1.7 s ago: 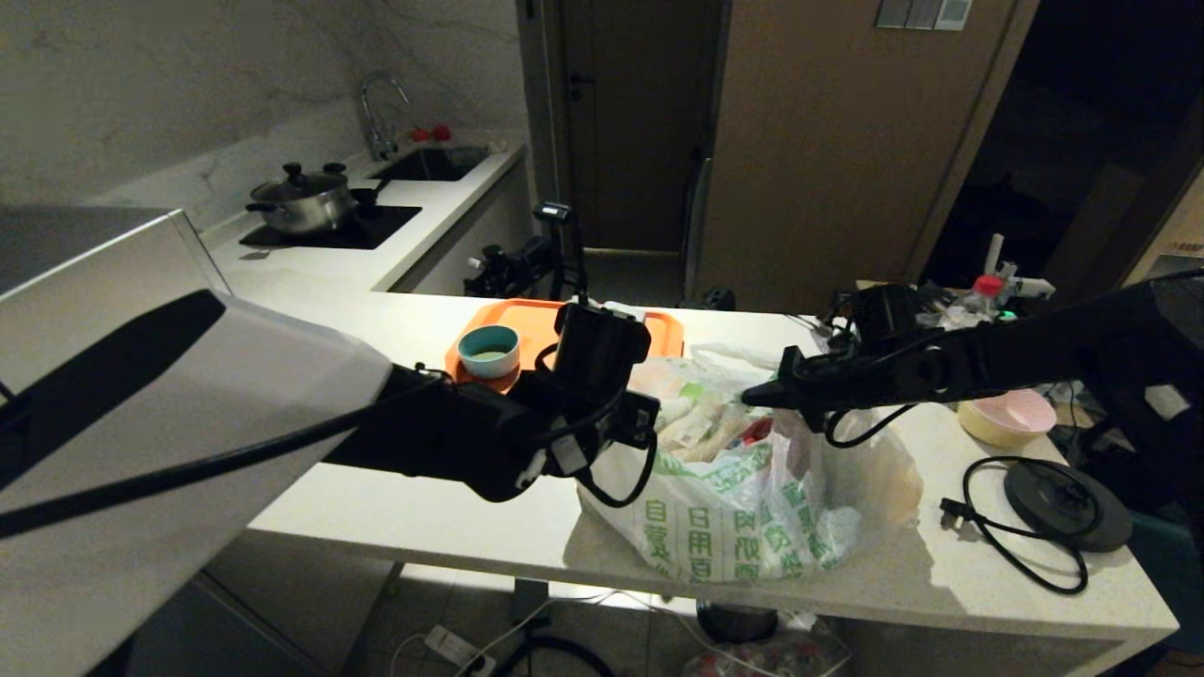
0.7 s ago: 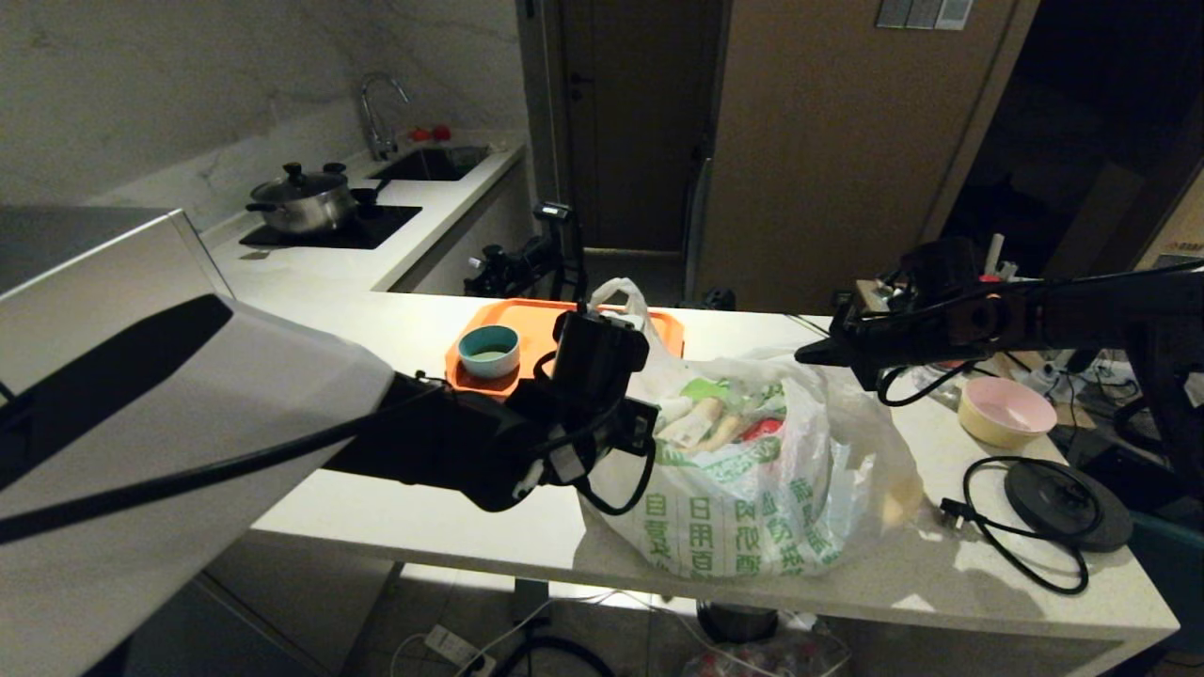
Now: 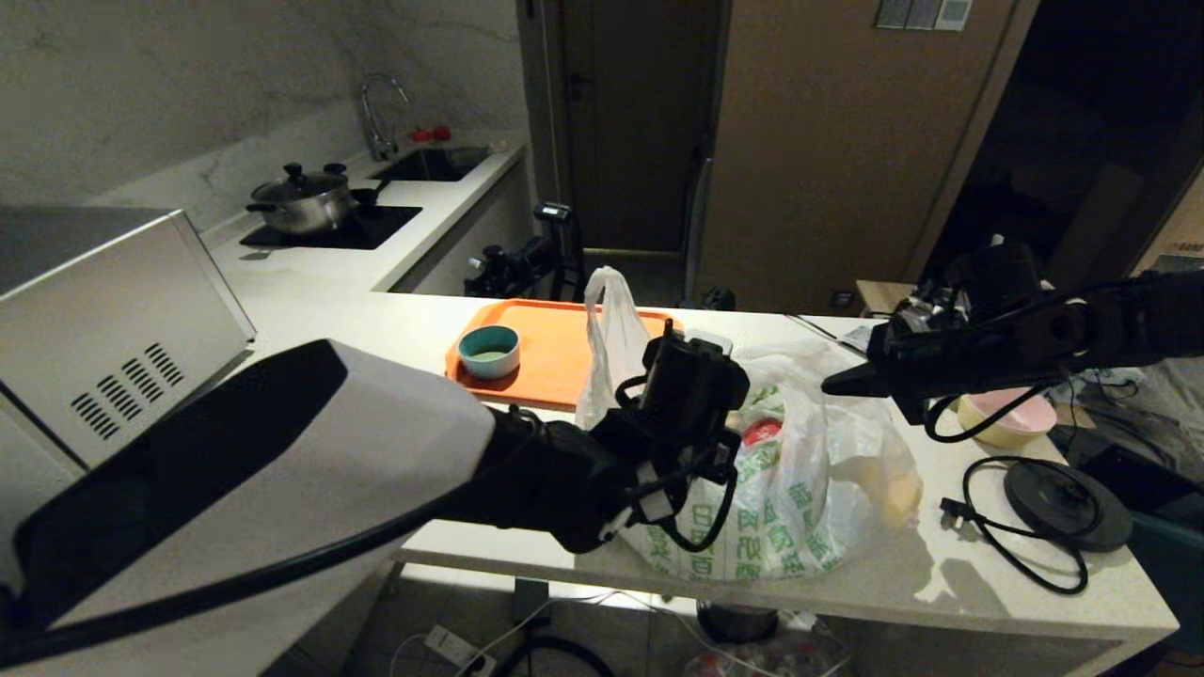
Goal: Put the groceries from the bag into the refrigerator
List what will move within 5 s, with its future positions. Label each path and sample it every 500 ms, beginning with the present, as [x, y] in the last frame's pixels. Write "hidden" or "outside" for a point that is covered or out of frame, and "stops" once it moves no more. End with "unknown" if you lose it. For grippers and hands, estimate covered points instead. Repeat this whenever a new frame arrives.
robot's left gripper: [693, 419] [735, 436] [741, 436] [743, 463] [759, 503] [766, 545] [767, 544] [822, 467] [797, 454] [777, 434] [772, 440]
robot's right gripper: [849, 380] [858, 376] [861, 372] [867, 372] [864, 373] [861, 374] [859, 368] [866, 362] stops

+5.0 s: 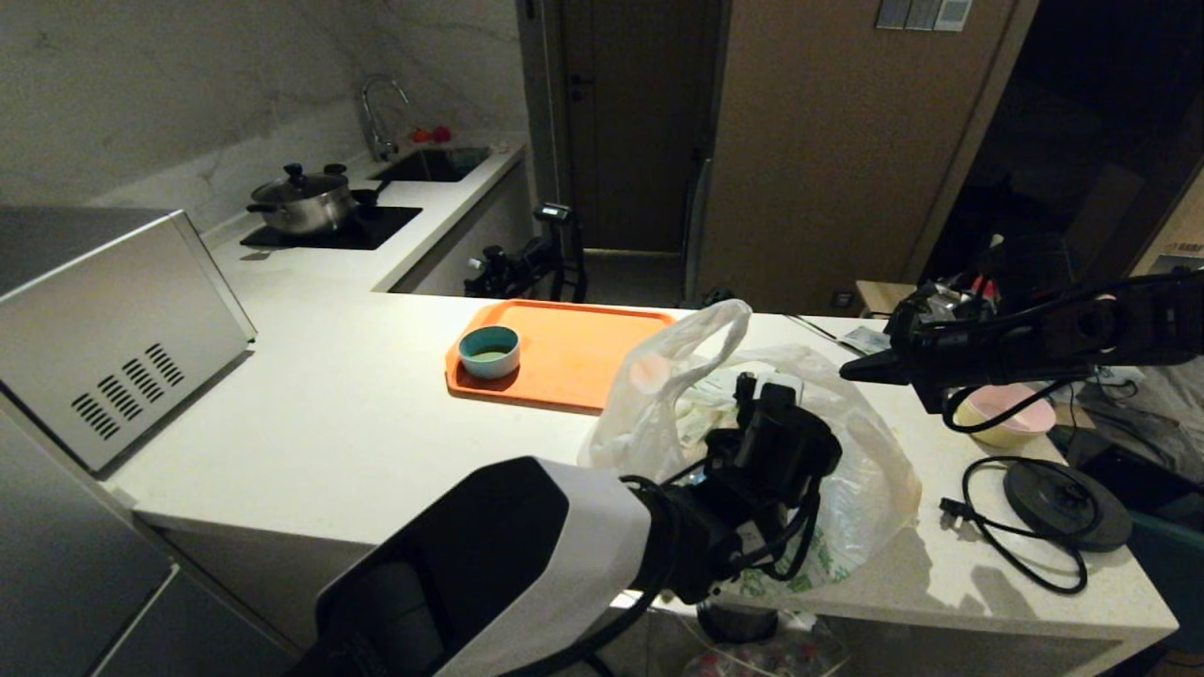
robot's left gripper: [772, 440] [824, 472] [798, 440] [774, 444] [814, 469] [801, 449] [766, 439] [819, 475] [835, 498] [804, 443] [710, 377]
robot's right gripper: [871, 366] [871, 363] [873, 365] [873, 366] [874, 364] [874, 364] [874, 364] [874, 368] [866, 361] [828, 368] [779, 376]

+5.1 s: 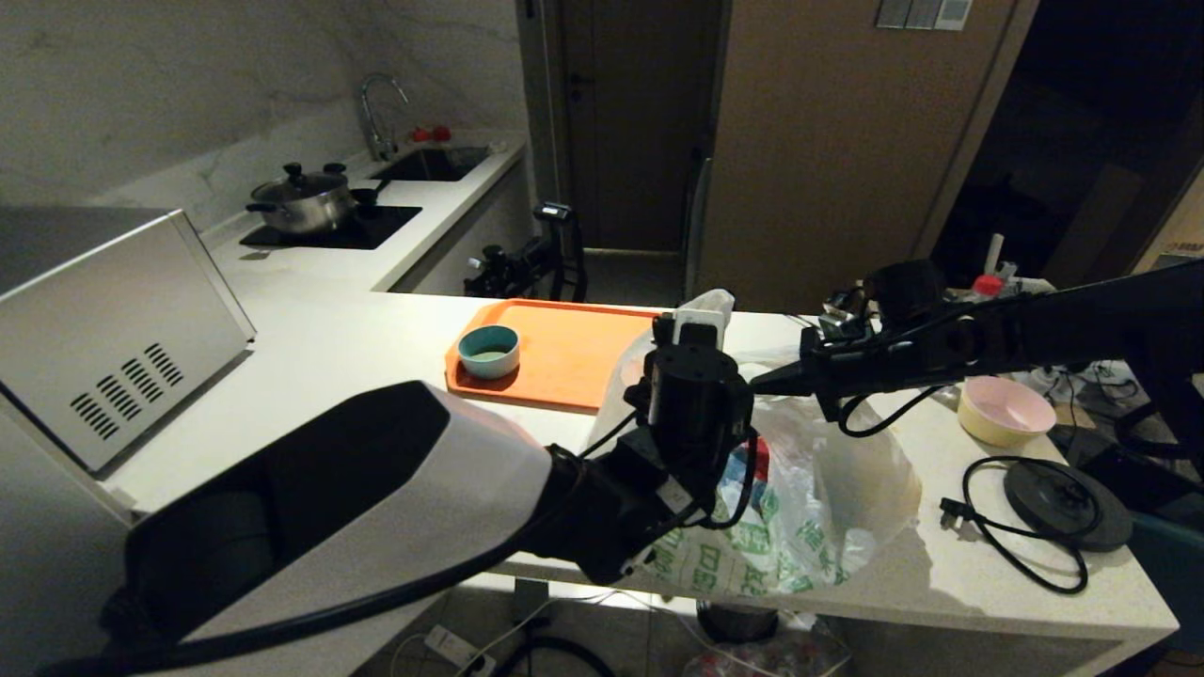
robot's left gripper: [703, 375] [683, 349] [688, 349] [688, 349] [701, 356] [704, 362] [702, 366] [698, 368] stops
robot's right gripper: [774, 378] [767, 410] [790, 432] [829, 438] [858, 446] [886, 430] [875, 391] [838, 402] [822, 357] [801, 316] [793, 313]

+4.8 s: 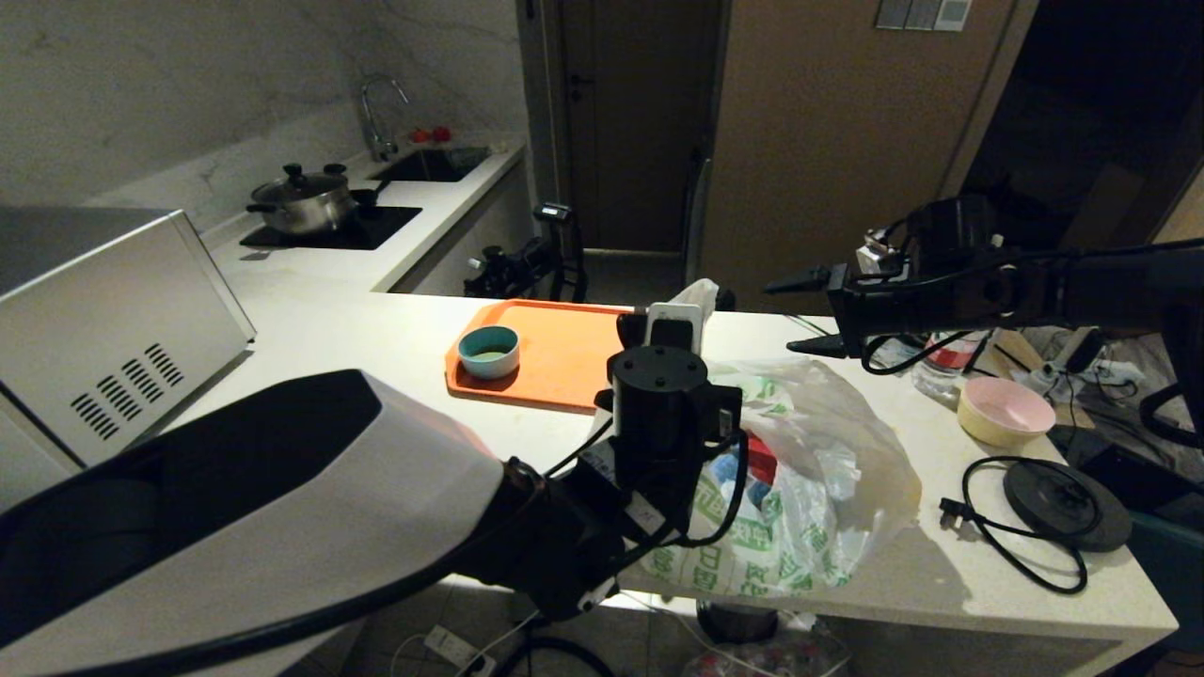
robot's left gripper: [691, 370] [691, 371] [691, 372] [692, 371] [695, 371] [695, 367] [695, 366] [703, 363] [705, 361] [713, 363] [722, 364]
robot's right gripper: [800, 312] [778, 326] [765, 344] [771, 381] [775, 395] [763, 420] [778, 454] [795, 477] [837, 481] [878, 489] [861, 433]

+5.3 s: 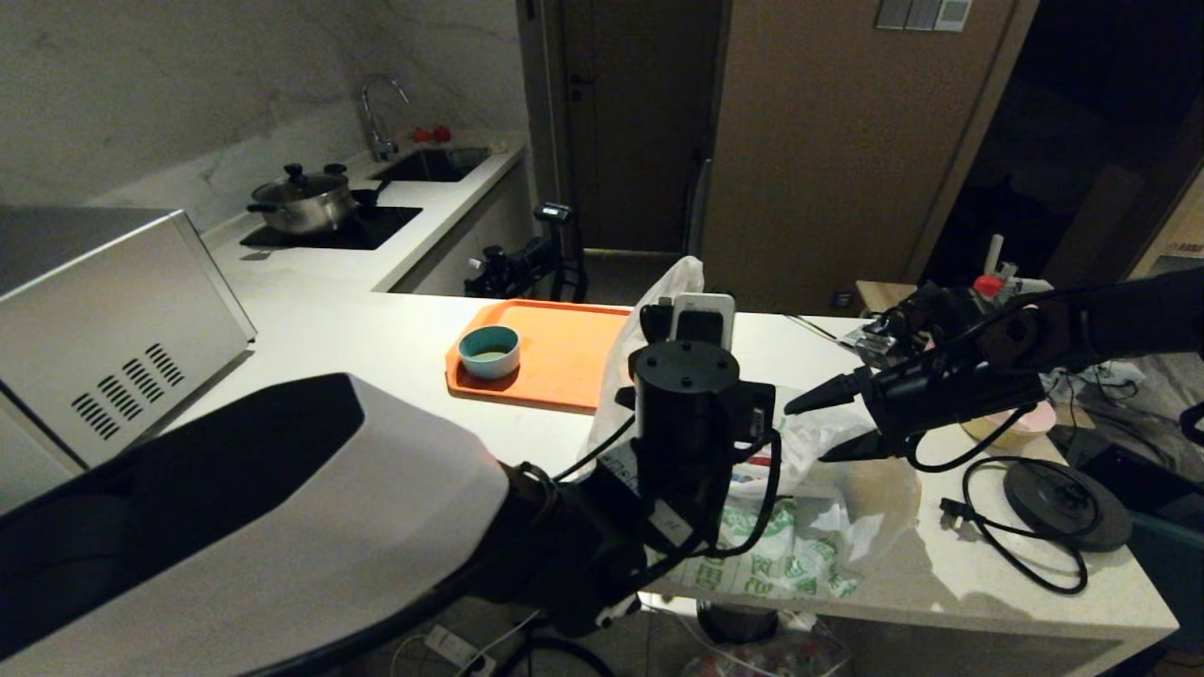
robot's left gripper: [719, 364] [714, 359] [710, 357] [709, 355] [709, 353] [708, 352] [715, 368] [697, 368] [646, 351] [636, 382] [698, 409]
robot's right gripper: [829, 425] [799, 409] [788, 415] [784, 418] [771, 423] [797, 436] [860, 446] [867, 434] [868, 427] [871, 418] [873, 411]

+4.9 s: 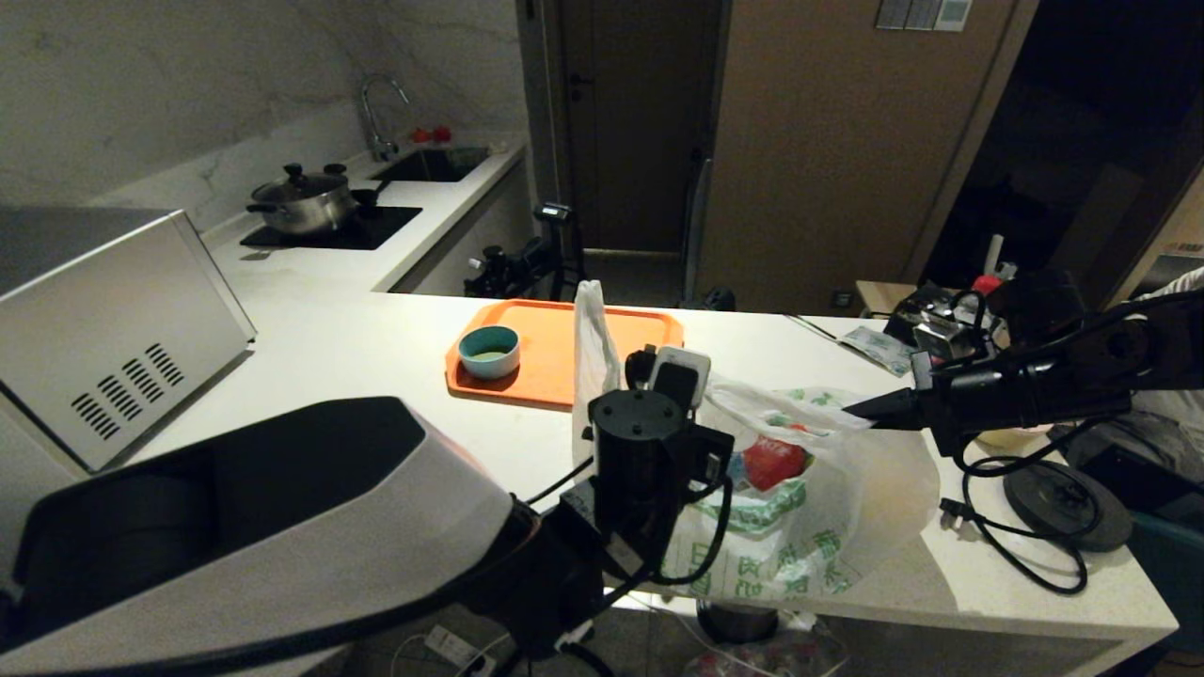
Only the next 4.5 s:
robot's left gripper: [688, 405] [721, 426] [749, 426] [784, 425] [804, 411] [806, 408] [795, 397] [800, 385] [819, 383] [879, 412]
robot's right gripper: [872, 412] [874, 409] [876, 406] [873, 409] [872, 407] [872, 408] [873, 409] [873, 414] [896, 404] [929, 387]

